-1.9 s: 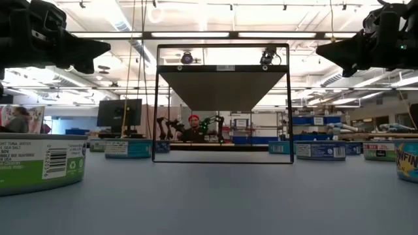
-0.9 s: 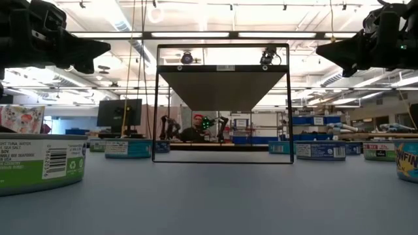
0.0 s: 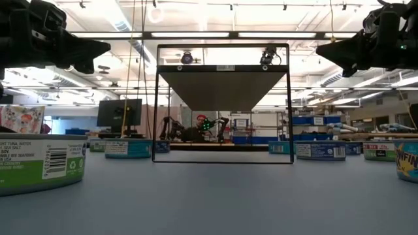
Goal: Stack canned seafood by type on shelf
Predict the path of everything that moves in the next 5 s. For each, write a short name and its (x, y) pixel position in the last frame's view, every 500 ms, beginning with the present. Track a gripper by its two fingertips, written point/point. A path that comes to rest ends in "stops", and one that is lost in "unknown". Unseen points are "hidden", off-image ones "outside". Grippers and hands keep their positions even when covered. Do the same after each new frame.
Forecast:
dark blue seafood can: (345, 148) (345, 148) (345, 148) (345, 148) (345, 148) (345, 148) (345, 148) (342, 148) (329, 140) (309, 134) (306, 134)
robot's left gripper: (108, 46)/(108, 46) (108, 46)/(108, 46) (108, 46)/(108, 46) (109, 44)/(109, 44) (109, 47)/(109, 47) (109, 48)/(109, 48) (109, 48)/(109, 47) (110, 45)/(110, 45) (109, 38)/(109, 38) (107, 25)/(107, 25) (107, 29)/(107, 29)
robot's right gripper: (316, 49)/(315, 51) (316, 49)/(315, 51) (318, 34)/(318, 36) (306, 58)/(306, 59) (309, 94)/(313, 94) (330, 127)/(336, 124) (326, 146)/(333, 142) (329, 145)/(330, 145) (318, 129)/(319, 129) (300, 110)/(300, 110) (300, 119)/(300, 119)

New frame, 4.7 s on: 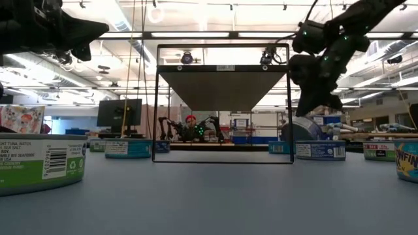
dark blue seafood can: (301, 133) (310, 134) (282, 111) (254, 87) (227, 63) hidden hidden hidden hidden hidden hidden
robot's right gripper: (296, 116)/(296, 116) (303, 118)/(303, 118) (300, 100)/(300, 100) (275, 53)/(275, 53) (224, 54)/(224, 54) (198, 72)/(198, 72) (196, 86)/(196, 86) (195, 85)/(198, 84) (213, 90)/(213, 90) (216, 95)/(216, 95) (211, 88)/(212, 88)

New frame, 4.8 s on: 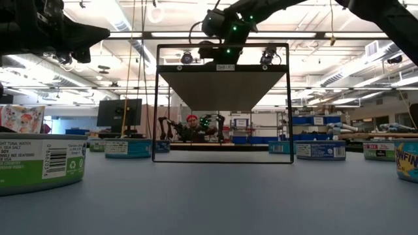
robot's left gripper: (108, 33)/(108, 33) (108, 33)/(108, 33) (108, 33)/(108, 32) (108, 33)/(108, 32) (108, 33)/(108, 32) (108, 35)/(108, 35) (108, 36)/(108, 36) (108, 35)/(108, 35) (111, 41)/(111, 40) (112, 68)/(111, 68) (109, 65)/(109, 65)
robot's right gripper: (213, 93)/(213, 93) (205, 85)/(205, 85) (208, 91)/(208, 91) (212, 95)/(212, 95) (209, 91)/(210, 91) (212, 75)/(212, 75) (224, 72)/(224, 72) (260, 52)/(260, 53) (282, 38)/(282, 38) (324, 44)/(324, 45) (335, 93)/(335, 93)

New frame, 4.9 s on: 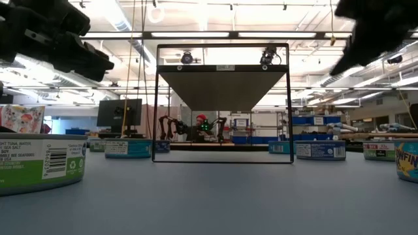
teal seafood can: (128, 148) (128, 148) (128, 148) (128, 148) (128, 148) (128, 148) (128, 148) (135, 148) (131, 148) (115, 133) (80, 113)
robot's left gripper: (110, 65)/(110, 65) (118, 65)/(118, 65) (128, 83)/(128, 83) (141, 86)/(141, 86) (150, 83)/(150, 83) (117, 104)/(116, 104) (115, 123)/(106, 123) (125, 142)/(118, 145) (122, 144)/(121, 144) (120, 110)/(120, 110) (76, 71)/(76, 71)
robot's right gripper: (334, 80)/(334, 80) (307, 97)/(307, 97) (301, 107)/(301, 107) (296, 99)/(296, 99) (285, 87)/(285, 87) (268, 73)/(268, 73) (265, 64)/(265, 64) (267, 67)/(267, 67) (265, 62)/(265, 62) stops

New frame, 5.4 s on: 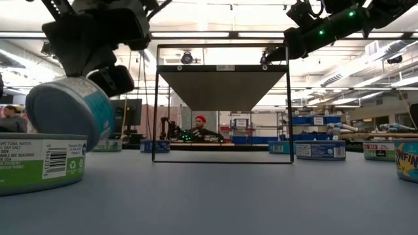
teal seafood can: (70, 116) (77, 123) (85, 129) (98, 115) (112, 95) (135, 82) (161, 74) hidden hidden hidden hidden
robot's left gripper: (74, 76)/(74, 76) (77, 88)/(77, 88) (92, 99)/(92, 99) (89, 94)/(89, 93) (116, 74)/(116, 74) (142, 66)/(142, 66) (163, 58)/(163, 58) (192, 56)/(192, 56) (206, 73)/(206, 73) (206, 76)/(206, 76) (205, 72)/(206, 73)

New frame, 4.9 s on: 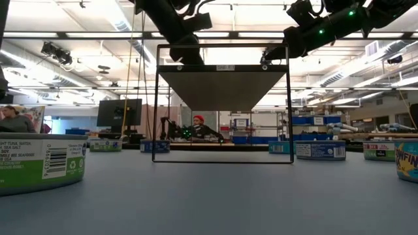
robot's left gripper: (207, 74)/(207, 75) (206, 67)/(206, 67) (213, 62)/(213, 62) (227, 46)/(227, 46) (238, 34)/(238, 34) (242, 30)/(242, 30) (244, 23)/(244, 23) outside outside outside outside
robot's right gripper: (264, 58)/(264, 58) (264, 58)/(264, 58) (261, 56)/(262, 56) (259, 63)/(259, 63) (254, 67)/(254, 67) (260, 80)/(260, 80) (268, 77)/(268, 77) (314, 78)/(314, 79) (395, 84)/(394, 85) outside outside

